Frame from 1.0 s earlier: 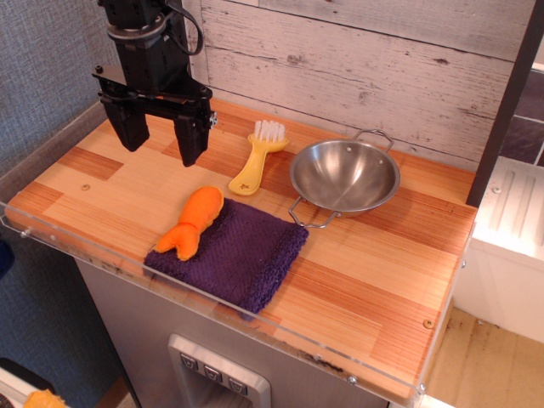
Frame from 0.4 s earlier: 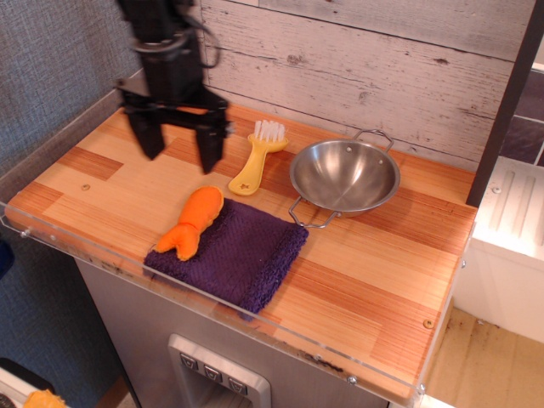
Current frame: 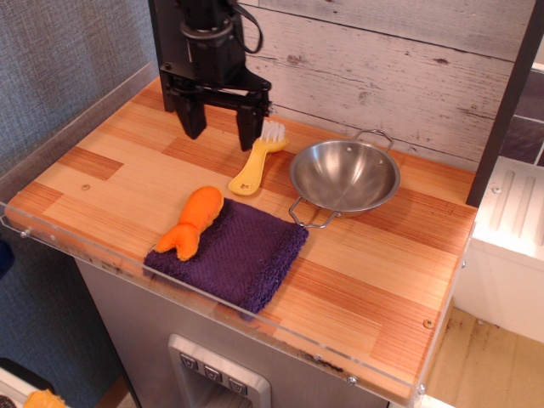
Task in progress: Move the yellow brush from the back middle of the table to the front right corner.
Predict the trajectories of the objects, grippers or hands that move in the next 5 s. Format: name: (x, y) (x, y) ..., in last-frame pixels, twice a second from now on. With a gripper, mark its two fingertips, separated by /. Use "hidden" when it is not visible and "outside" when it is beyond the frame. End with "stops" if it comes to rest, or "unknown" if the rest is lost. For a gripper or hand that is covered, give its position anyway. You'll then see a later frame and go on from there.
yellow brush with white bristles: (258, 157) (258, 157) (258, 157) (258, 157) (253, 153) (257, 143) (294, 186) (332, 228) (361, 269) (368, 290) (369, 292)
black robot gripper: (194, 139)/(246, 150) (212, 150)/(263, 163) (225, 161)/(275, 173) (232, 166)/(267, 175) (235, 167)/(259, 172) (235, 160)/(264, 168) (269, 207)/(302, 218) (309, 248)/(342, 262) (338, 286)/(372, 301) (330, 269)/(377, 287) (270, 161)/(343, 184)

